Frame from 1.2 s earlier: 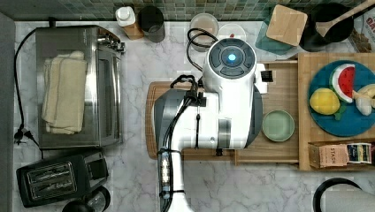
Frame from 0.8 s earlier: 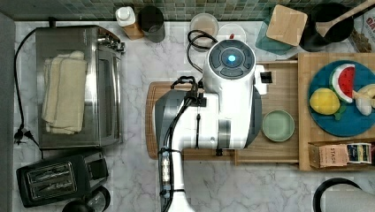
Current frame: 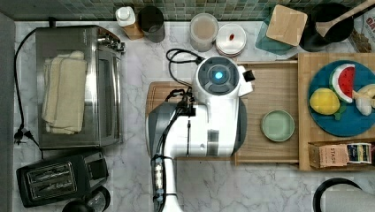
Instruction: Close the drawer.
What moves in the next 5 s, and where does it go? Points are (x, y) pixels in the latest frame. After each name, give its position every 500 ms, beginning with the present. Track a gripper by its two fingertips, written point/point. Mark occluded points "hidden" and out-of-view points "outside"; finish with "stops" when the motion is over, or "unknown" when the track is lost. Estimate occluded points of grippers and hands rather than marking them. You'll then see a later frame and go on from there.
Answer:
wooden drawer with black handle: (265, 112) (265, 112) (265, 112) (265, 112) (265, 112) (269, 112) (284, 112) (299, 111) (319, 111) (328, 111) (328, 111)
gripper: (210, 103)/(205, 101) (192, 103)/(187, 102) (193, 95)/(188, 95) (201, 104)/(197, 105) (201, 111)/(197, 112) (213, 107)/(209, 108) (226, 108)/(221, 109) (246, 110)/(241, 110) (273, 111)/(269, 112) (277, 111)/(273, 112) (277, 111)/(273, 111)

